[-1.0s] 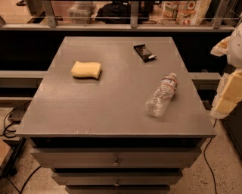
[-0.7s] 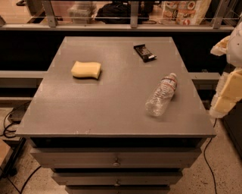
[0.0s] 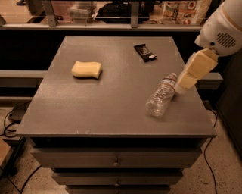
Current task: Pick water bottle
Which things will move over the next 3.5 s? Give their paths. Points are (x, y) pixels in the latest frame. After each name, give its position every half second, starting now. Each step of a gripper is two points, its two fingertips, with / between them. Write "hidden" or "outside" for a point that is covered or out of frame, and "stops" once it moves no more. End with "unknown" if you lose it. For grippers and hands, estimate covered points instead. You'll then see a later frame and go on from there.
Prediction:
clear plastic water bottle: (162, 95) (162, 95) (162, 95) (162, 95) (162, 95) (160, 91) (157, 86) (156, 83)
robot gripper: (178, 91)/(197, 46) (172, 92)/(195, 57) (165, 93)/(193, 67) (158, 93)/(190, 79) (149, 94)/(185, 93) (150, 93)/(178, 92) (151, 92)/(171, 90) (152, 91)/(166, 89)

